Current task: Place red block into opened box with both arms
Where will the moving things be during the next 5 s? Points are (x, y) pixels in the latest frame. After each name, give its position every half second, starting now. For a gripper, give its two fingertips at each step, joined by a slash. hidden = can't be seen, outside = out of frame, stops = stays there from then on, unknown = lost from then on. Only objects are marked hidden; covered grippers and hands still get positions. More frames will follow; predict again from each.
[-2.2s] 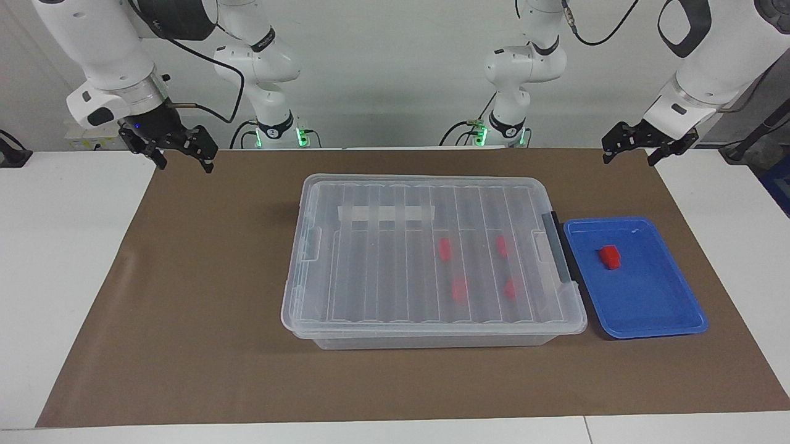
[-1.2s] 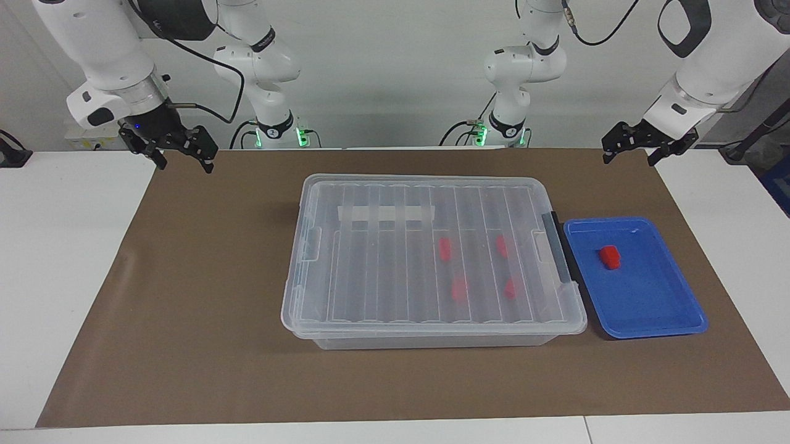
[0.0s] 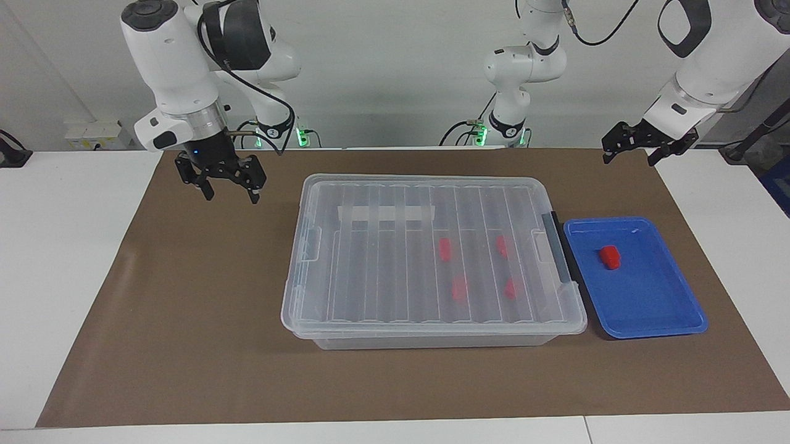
clear plastic lid: (430, 253) (430, 253) (430, 253) (418, 253) (397, 253) (371, 252) (342, 252) (328, 252) stops
red block: (610, 257) (610, 257) (610, 257) (610, 257) (610, 257) (610, 257) (610, 257) (611, 257) (616, 250) (618, 236) (587, 201)
robot's left gripper: (609, 160)/(650, 162) (609, 160)/(650, 162) (609, 160)/(650, 162) (625, 164)/(666, 163) (636, 212)/(674, 208) (615, 243)/(648, 238) (601, 255)/(631, 251) (597, 261)/(623, 255) (603, 261)/(613, 258) (610, 235)/(622, 232) (565, 199)/(577, 193)
robot's right gripper: (221, 205)/(262, 207) (258, 231)/(297, 233) (273, 247)/(311, 249) (261, 248)/(300, 250) (230, 255)/(271, 252) (199, 260)/(241, 252) (172, 263)/(214, 250) (160, 263)/(203, 248) (174, 252)/(216, 238) (190, 209)/(235, 207) (174, 186)/(217, 190)

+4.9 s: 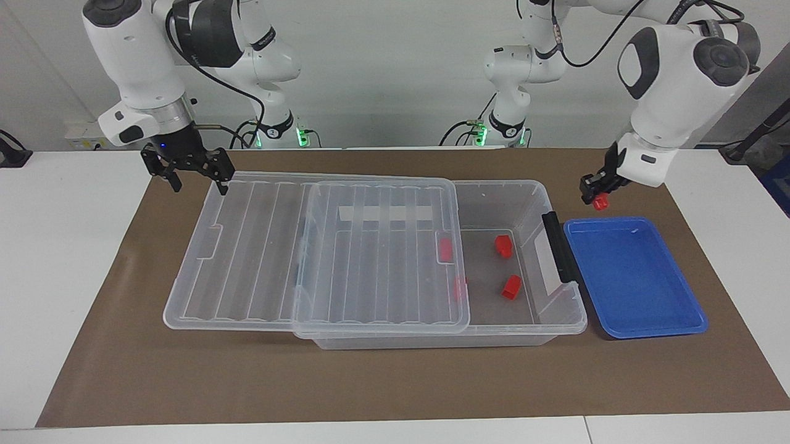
red block: (600, 200) (526, 209) (503, 239) (494, 250) (487, 261) stops
robot's left gripper: (582, 200)/(594, 195) (511, 220)/(522, 213) (489, 245)/(499, 240) (479, 256)/(490, 251) (478, 263)/(488, 259) (476, 265)/(486, 260) (474, 265)/(488, 260) (470, 266)/(494, 256) (476, 253)/(505, 240) (517, 205)/(550, 190) (611, 153)/(649, 144)
robot's right gripper: (180, 189)/(223, 192) (156, 174)/(199, 180) (154, 172)/(199, 176) (165, 172)/(210, 175) (171, 173)/(215, 175) (173, 174)/(217, 176) (169, 174)/(214, 177) stops

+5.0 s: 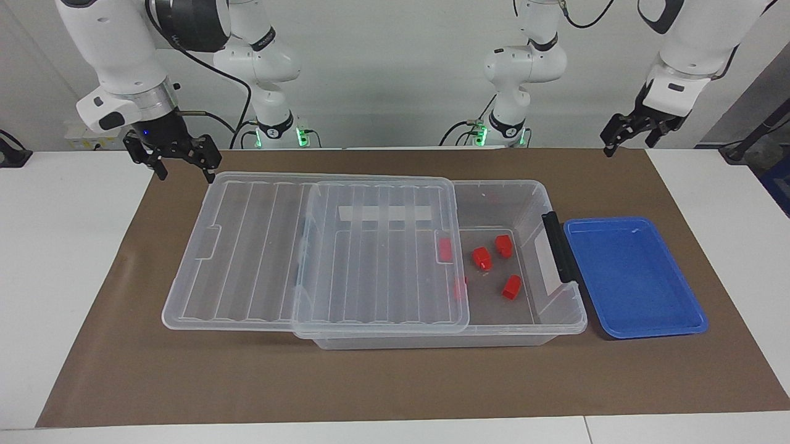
clear plastic lid: (326, 252) (326, 252) (326, 252) (326, 252) (326, 252) (342, 252) (366, 252) (385, 252) (408, 252) (420, 252) (430, 253)
robot's right gripper: (166, 176)/(211, 179) (144, 207)/(185, 210) (141, 260)/(145, 260) (136, 295)/(137, 295) (148, 306)/(148, 306) (177, 308)/(177, 307) (210, 307)/(210, 307) (232, 303)/(233, 302) (261, 297)/(261, 296) (279, 293)/(280, 293) (282, 285)/(283, 285)

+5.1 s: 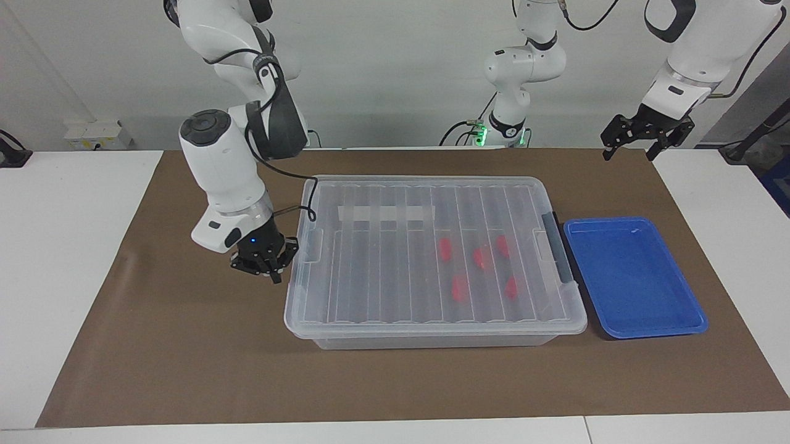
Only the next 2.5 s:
robot's right gripper: (280, 282)/(280, 282) (213, 238)/(233, 237) (182, 192)/(228, 192) (183, 180)/(229, 181) (189, 178)/(235, 179) (184, 172)/(230, 174)

